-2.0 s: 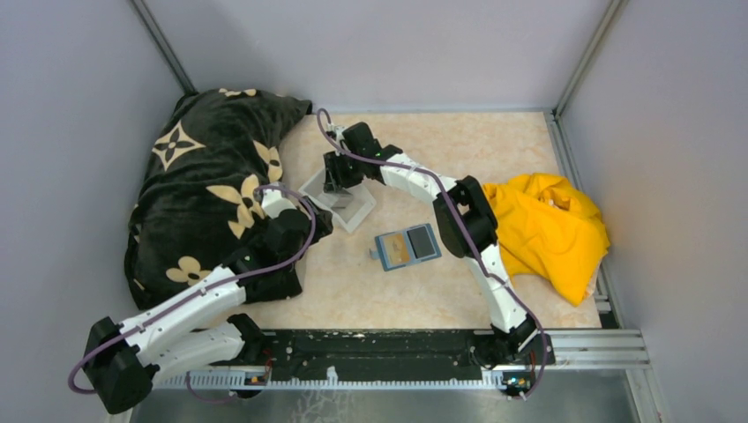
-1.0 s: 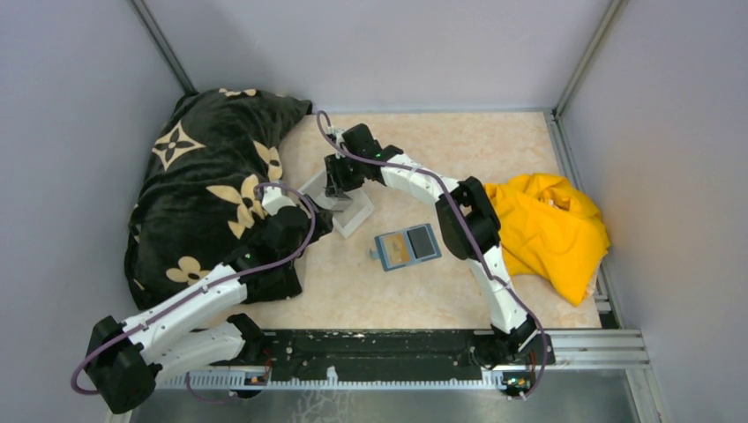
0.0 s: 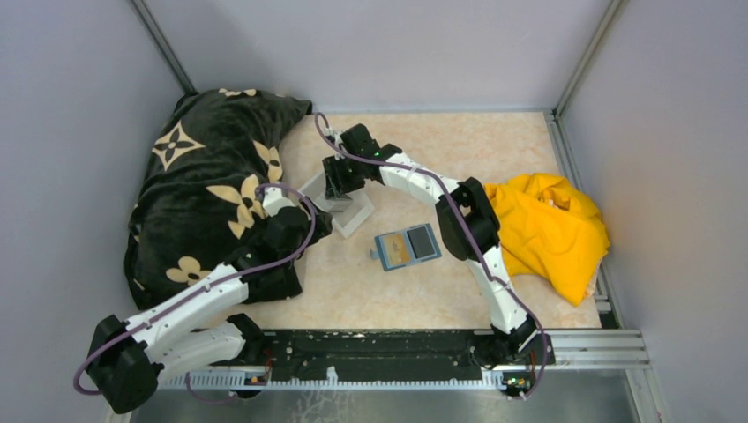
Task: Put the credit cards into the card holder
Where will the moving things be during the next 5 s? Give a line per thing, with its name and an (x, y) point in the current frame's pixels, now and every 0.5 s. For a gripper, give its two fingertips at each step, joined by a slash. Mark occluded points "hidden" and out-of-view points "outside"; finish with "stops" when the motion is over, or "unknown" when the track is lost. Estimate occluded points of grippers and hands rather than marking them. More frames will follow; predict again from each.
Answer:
black credit card: (339, 196) (338, 196) (338, 196) (340, 195) (344, 194) (357, 194) (370, 207) (375, 233) stops
robot's left gripper: (308, 224)/(328, 214) (308, 227)/(328, 216) (308, 228)/(329, 218) (308, 228)/(329, 218) (306, 222)/(328, 212) (311, 202)/(337, 199) (347, 207)/(366, 220) (367, 220)/(376, 235) (370, 233)/(373, 240) (372, 236)/(372, 236) (368, 224)/(368, 224)
robot's right gripper: (326, 198)/(336, 194) (327, 198)/(334, 195) (324, 196)/(329, 194) (326, 193)/(328, 191) (341, 185)/(341, 185) (354, 181)/(354, 181) (380, 206)/(380, 206) (382, 224)/(382, 224) (383, 221)/(383, 221) (382, 223)/(382, 223) (396, 211)/(405, 208)

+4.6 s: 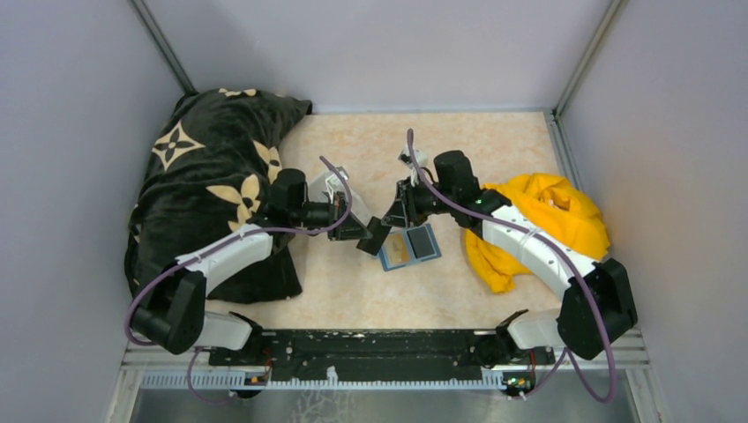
robot's left gripper: (371, 234)/(371, 234) (373, 229)/(373, 229) (378, 238)/(378, 238) (374, 241)/(374, 241) (375, 245)/(375, 245) stops
robot's right gripper: (382, 220)/(386, 218) (404, 211)/(412, 209) (420, 225)/(425, 224) (421, 229)/(425, 229) stops

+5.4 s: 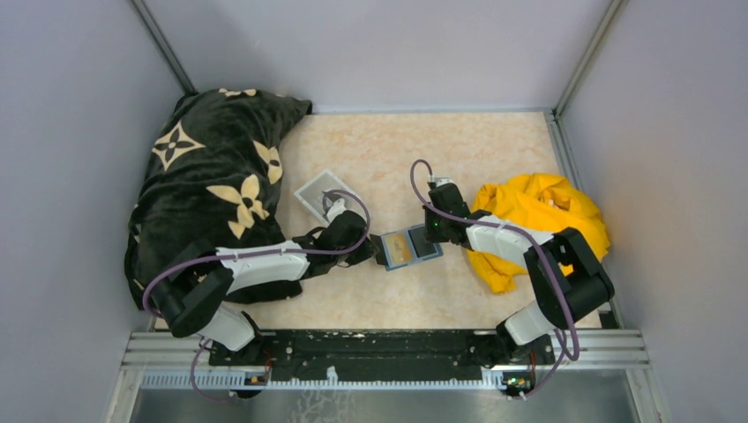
black credit card: (378, 250) (378, 250) (379, 250) (382, 250) (383, 249) (385, 248) (390, 244) (398, 240) (408, 235) stops
robot's left gripper: (378, 249)/(378, 249) (378, 249)/(378, 249) (379, 250)/(379, 250) (383, 249)/(383, 249) (383, 249)/(383, 249) (384, 247)/(384, 247) (387, 245)/(387, 245) (398, 238)/(398, 238) (408, 234)/(408, 234) stops
robot's right gripper: (426, 234)/(427, 234) (426, 234)/(427, 234) (426, 234)/(428, 234) (426, 234)/(427, 234) (426, 234)/(427, 234) (426, 234)/(427, 234) (426, 234)/(427, 234) (426, 233)/(427, 233) (431, 231)/(432, 231) (441, 220)/(444, 220) (428, 223)/(436, 223)

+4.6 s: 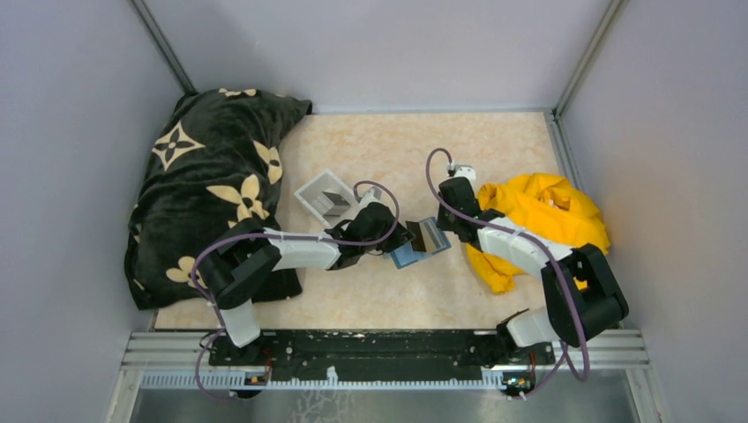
robot's right gripper: (442, 217)/(445, 217) (424, 226)/(432, 226) (416, 226)/(423, 227) (433, 219)/(439, 220) (443, 223)/(445, 224) stops

